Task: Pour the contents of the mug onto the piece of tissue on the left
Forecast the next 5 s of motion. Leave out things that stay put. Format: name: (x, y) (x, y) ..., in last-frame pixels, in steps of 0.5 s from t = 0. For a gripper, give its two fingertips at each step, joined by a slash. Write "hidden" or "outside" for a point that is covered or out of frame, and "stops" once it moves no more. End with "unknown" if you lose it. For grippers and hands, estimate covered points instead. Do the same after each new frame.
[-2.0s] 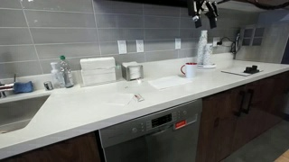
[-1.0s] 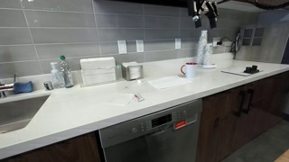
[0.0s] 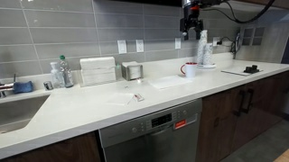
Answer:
white mug with red handle: (190, 70) (190, 70) (190, 70) (190, 70) (190, 70) (190, 70) (190, 70) (190, 70) (190, 70) (190, 66) (186, 62)
gripper: (199, 40)/(188, 41) (196, 48)/(187, 50) (194, 52)/(186, 53) (191, 53)/(183, 54) (188, 60)/(180, 62) (188, 63)/(182, 66) (188, 65)/(182, 68) (187, 68)/(184, 69) (187, 68)/(186, 69) (191, 64)/(190, 65) (187, 58)/(186, 58)

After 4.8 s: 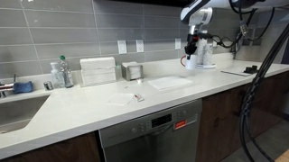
white mug with red handle: (190, 62) (180, 62) (172, 63) (168, 66) (163, 69) (158, 70) (155, 65) (152, 61) (151, 59) (151, 55) (151, 53)
gripper: (190, 60)/(189, 60) (181, 57)/(180, 56) (172, 59)/(171, 58) (170, 60)/(170, 59) (164, 64)/(163, 63) (160, 66)/(159, 64) (157, 61)/(157, 59) (155, 58)/(155, 57) (154, 56)/(154, 55) (154, 52)/(154, 51) (154, 51)/(154, 49)

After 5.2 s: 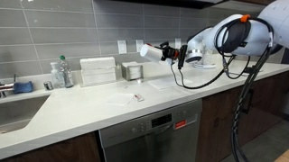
white mug with red handle: (151, 53) (154, 50) (156, 47) (158, 44) (159, 40) (160, 38) (162, 36) (164, 34) (168, 38) (172, 48) (173, 52)
gripper: (154, 50)/(155, 49) (156, 49)/(156, 48) (160, 44)/(160, 43) (160, 45)/(161, 43) (162, 39)/(162, 38) (163, 36)/(164, 35) (165, 36)/(165, 34) (167, 33)/(167, 32) (170, 32)/(170, 31) (173, 45)/(173, 43) (174, 48)/(174, 47)

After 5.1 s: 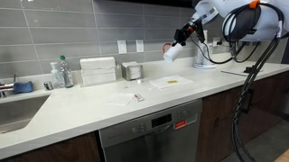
white mug with red handle: (173, 53) (175, 55) (177, 57) (179, 57) (181, 58) (182, 58) (183, 58) (183, 61) (181, 66) (178, 69) (177, 70)
gripper: (174, 49)/(173, 48) (174, 51)/(173, 50) (176, 54)/(175, 53) (183, 55)/(182, 55) (185, 56)/(184, 56) (181, 56)/(180, 56) (181, 56)/(181, 56) (183, 59)/(183, 59) (181, 63)/(181, 63) (176, 67)/(176, 67) (176, 68)/(175, 68)

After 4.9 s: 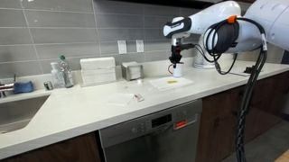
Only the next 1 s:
gripper: (176, 68)/(175, 68) (176, 68)/(174, 69) (182, 62)/(177, 65)

